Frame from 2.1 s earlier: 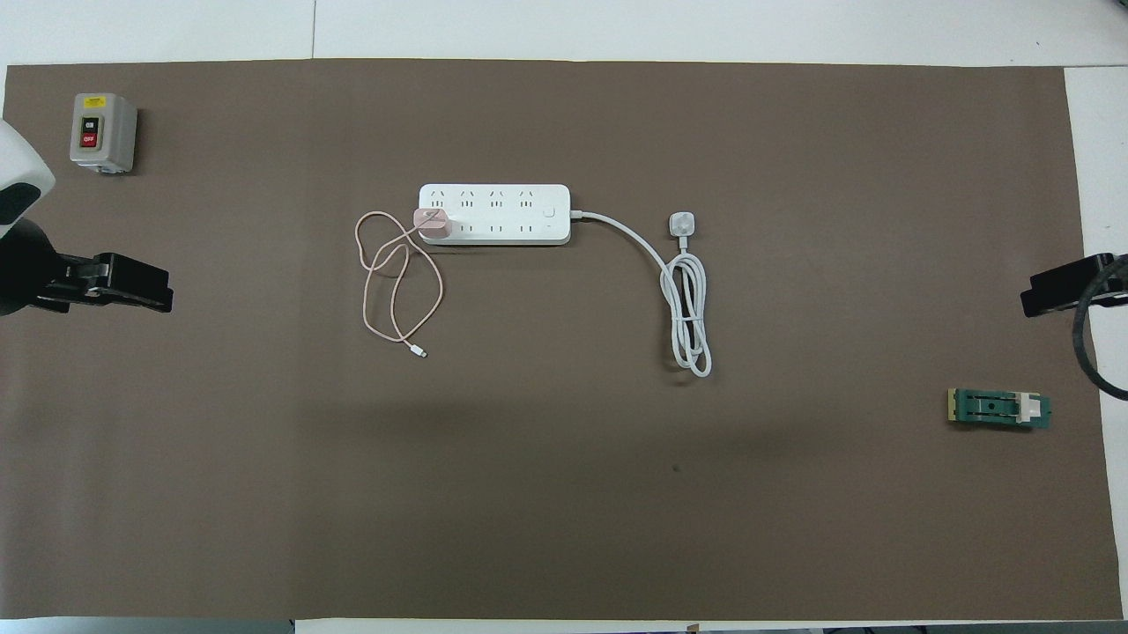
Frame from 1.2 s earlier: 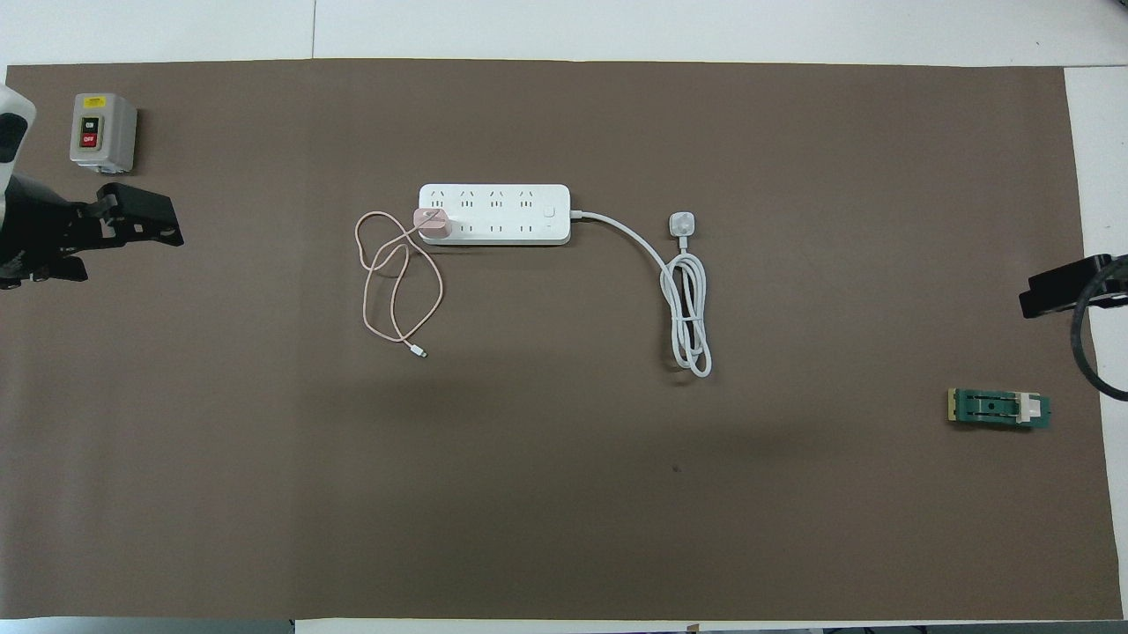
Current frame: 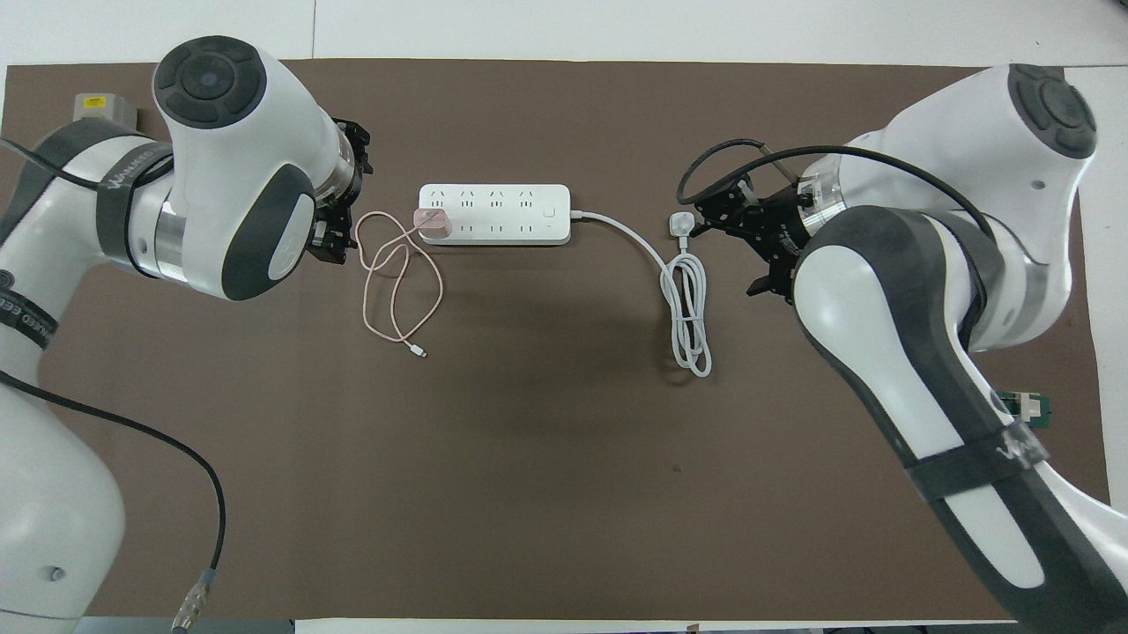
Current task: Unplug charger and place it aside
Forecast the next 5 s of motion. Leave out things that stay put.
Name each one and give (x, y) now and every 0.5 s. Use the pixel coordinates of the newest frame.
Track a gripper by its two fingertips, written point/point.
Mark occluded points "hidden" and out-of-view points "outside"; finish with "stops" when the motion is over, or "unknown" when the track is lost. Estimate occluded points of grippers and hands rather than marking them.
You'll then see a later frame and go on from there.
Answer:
robot's left gripper: (361, 172)/(347, 241) (373, 172)/(370, 239) (409, 189)/(407, 253) (432, 200)/(430, 261) (432, 200)/(430, 260) (431, 198)/(429, 259) (431, 187)/(430, 249) (429, 186)/(428, 247) (430, 189)/(429, 249) stops
robot's right gripper: (747, 284)/(696, 230) (648, 260)/(621, 197) (590, 228)/(580, 164) (543, 237)/(537, 178) (540, 238)/(534, 180) stops

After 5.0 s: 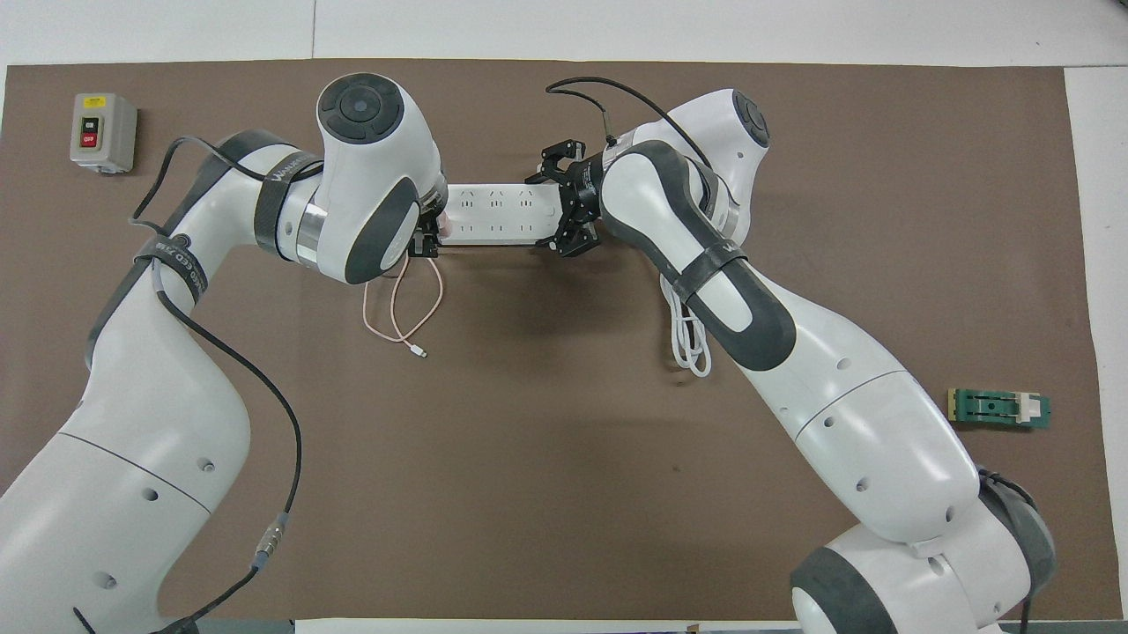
pink charger with cable: (432, 222) (432, 222) (432, 222) (432, 222) (431, 219) (421, 206) (380, 199) (300, 220) (269, 267) (309, 318) (333, 362)
robot's left gripper: (432, 198)/(431, 245) (436, 215)/(436, 236) (436, 215)/(436, 236) (436, 215)/(436, 235) (435, 215)/(435, 235) (410, 186)/(411, 208) (386, 173)/(381, 196) (305, 211)/(288, 231) (272, 281)/(246, 290) (283, 282)/(240, 296) (275, 259)/(204, 275)
robot's right gripper: (540, 240)/(530, 185) (540, 240)/(530, 185) (540, 240)/(530, 185) (540, 240)/(530, 185) (540, 240)/(531, 185) (540, 240)/(530, 185) (539, 241)/(530, 184) (536, 243)/(526, 185) (547, 237)/(538, 178) (589, 228)/(579, 165) (672, 239)/(645, 177)

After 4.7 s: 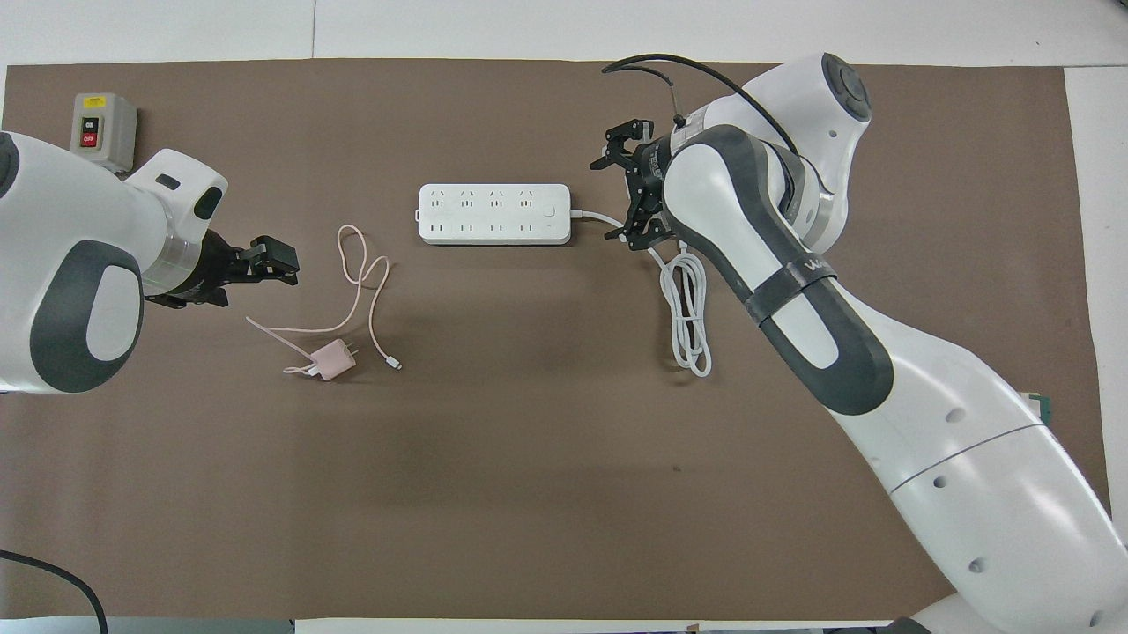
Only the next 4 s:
robot's left gripper: (289, 276)/(221, 296) (224, 229)/(148, 247) (100, 229)/(3, 254) (164, 261)/(69, 276) (163, 283)/(66, 293) (165, 259)/(68, 270) (169, 262)/(72, 266) (177, 272)/(80, 275) (178, 281)/(81, 284)
robot's right gripper: (624, 233)/(608, 170) (726, 242)/(687, 184) (847, 250)/(781, 214) (992, 231)/(908, 230) (1117, 270)/(1015, 282) (1120, 310)/(1018, 321) stops

